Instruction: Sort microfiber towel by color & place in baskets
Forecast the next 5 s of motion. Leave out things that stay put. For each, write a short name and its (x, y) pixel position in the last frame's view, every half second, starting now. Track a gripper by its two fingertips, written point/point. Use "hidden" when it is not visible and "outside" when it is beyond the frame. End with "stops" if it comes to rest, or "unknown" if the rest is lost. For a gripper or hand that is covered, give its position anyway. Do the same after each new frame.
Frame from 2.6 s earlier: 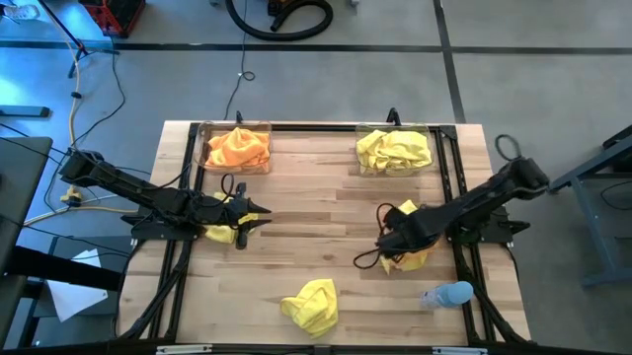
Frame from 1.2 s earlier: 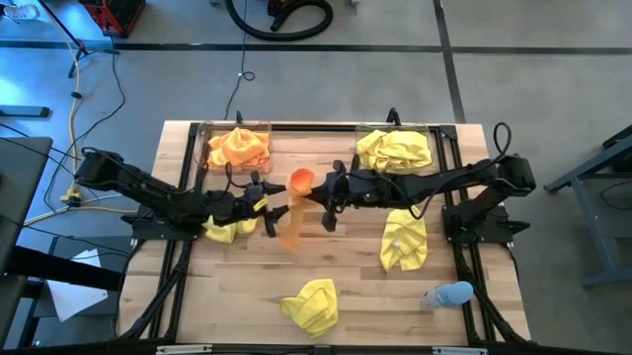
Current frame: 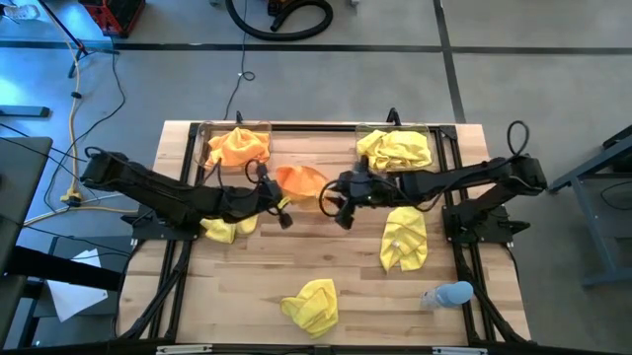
orange towel: (300, 186) (257, 157) (214, 128) (216, 137) (221, 143) (221, 143) (220, 143) (220, 143) (222, 142) (225, 146) (228, 152)
robot's left gripper: (302, 185)/(302, 185) (242, 138)/(242, 138) (200, 118)/(200, 118) (211, 136)/(211, 136) (216, 150)/(218, 151) (212, 151)/(222, 153) (204, 126)/(215, 126) (210, 141)/(220, 142) (212, 162)/(221, 163) (221, 131)/(230, 130) (228, 150)/(236, 151)
robot's right gripper: (327, 198)/(331, 190) (351, 212)/(356, 205) (344, 213)/(348, 207) (336, 216)/(340, 209) stops

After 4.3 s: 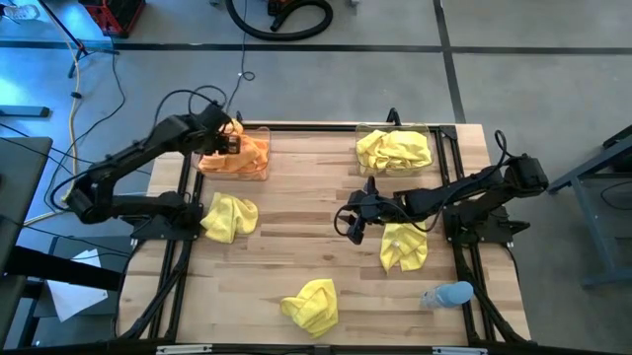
orange towel: (223, 142) (228, 151) (229, 153) (228, 154) (226, 155) (225, 156) (228, 158) (229, 152) (229, 150) stops
robot's left gripper: (213, 148)/(222, 148) (231, 141)/(239, 142) (233, 149)/(241, 150) (233, 145)/(241, 146) (230, 145)/(238, 145) (223, 146)/(232, 146) (233, 155)/(241, 155) (234, 149)/(242, 149) (232, 142)/(241, 143) (244, 170)/(251, 175) (253, 199)/(257, 207)

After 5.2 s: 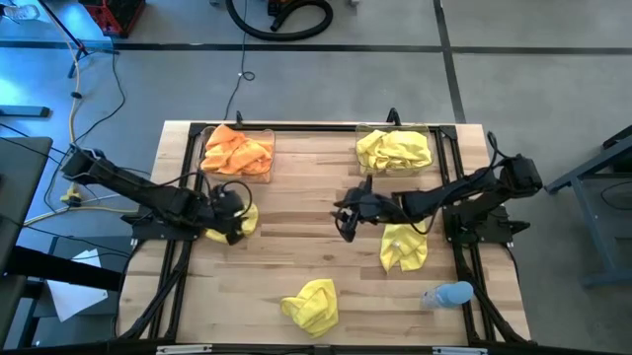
yellow towel: (229, 217) (253, 215) (277, 213) (304, 205) (325, 190) (329, 183) (331, 179) (335, 176) (367, 150) (379, 145) (382, 149)
robot's left gripper: (246, 208)/(249, 216) (232, 212)/(238, 218) (259, 219)/(259, 219) (296, 195)/(296, 195) (328, 188)/(328, 188) (325, 179)/(325, 179) (332, 180)/(332, 180) (322, 169)/(324, 176) (291, 186)/(294, 193) (283, 200)/(285, 206) (281, 206)/(283, 212)
robot's right gripper: (330, 212)/(333, 205) (329, 215)/(332, 207) (329, 214)/(332, 206) (318, 208)/(321, 197) (316, 201)/(322, 183) (323, 190)/(331, 173) (324, 187)/(330, 175) (335, 179)/(336, 177) (375, 144)/(376, 144) (391, 136)/(391, 136) (374, 142)/(376, 141)

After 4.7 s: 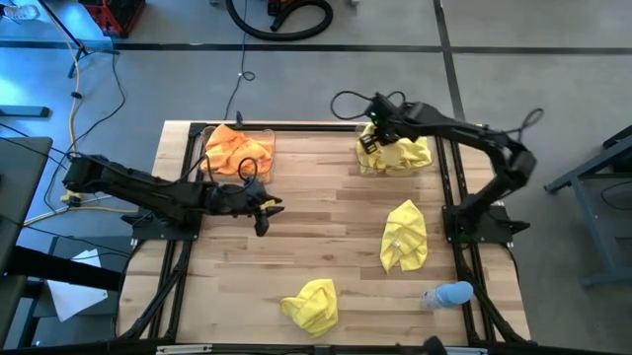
yellow towel: (404, 238) (404, 238) (404, 238) (404, 238) (404, 238) (404, 238) (404, 238) (404, 238) (404, 239) (401, 238) (393, 208)
robot's left gripper: (282, 202)/(284, 208) (280, 209)/(282, 215) (278, 211)/(279, 217) (276, 214)/(277, 220) (275, 218)/(276, 225) (275, 219)/(276, 225) (275, 219)/(276, 225) (275, 219)/(276, 225) (275, 219)/(276, 225) (276, 215)/(277, 222) (280, 210)/(280, 217)
robot's right gripper: (381, 135)/(381, 135) (373, 145)/(379, 141) (383, 136)/(395, 131) (379, 142)/(380, 142) (373, 151)/(373, 151) (379, 141)/(380, 140) (394, 159)/(403, 154) (400, 199)/(409, 191) (398, 229)/(406, 223) (398, 227)/(401, 225) (397, 197)/(398, 196)

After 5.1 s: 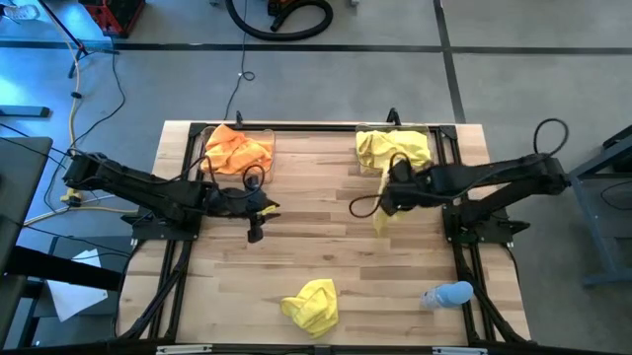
yellow towel: (391, 198) (417, 137) (412, 134) (396, 149) stops
robot's left gripper: (280, 207)/(280, 214) (263, 201)/(263, 209) (253, 205)/(252, 212) (249, 205)/(249, 213) (250, 201)/(250, 208) stops
robot's right gripper: (396, 185)/(397, 185) (415, 130)/(415, 130) (412, 128)/(412, 128) (399, 145)/(399, 145) (406, 129)/(406, 129) (407, 139)/(407, 139) (401, 155)/(401, 155) (400, 157)/(403, 157) (398, 145)/(408, 144) (392, 139)/(403, 139) (390, 154)/(400, 152)

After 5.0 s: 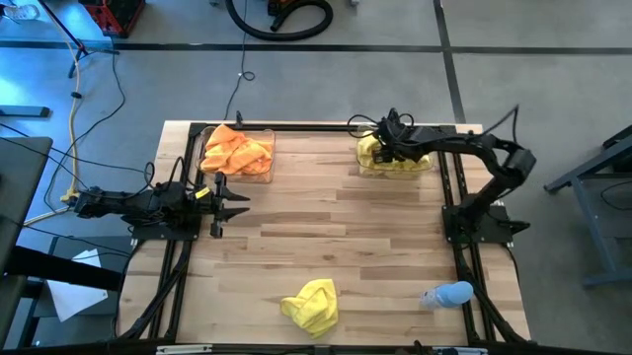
yellow towel: (311, 307) (311, 307) (311, 307) (311, 307) (311, 307) (311, 307) (311, 307) (311, 307) (311, 311) (300, 319) (287, 312)
robot's right gripper: (390, 154)/(400, 152) (392, 154)/(402, 153) (396, 140)/(407, 140) (393, 147)/(403, 145) (374, 186)/(382, 181) (360, 245)/(363, 234) (336, 283)/(335, 270) (322, 301)/(319, 288) (320, 304)/(317, 297) (305, 304)/(305, 303) (297, 270)/(297, 270)

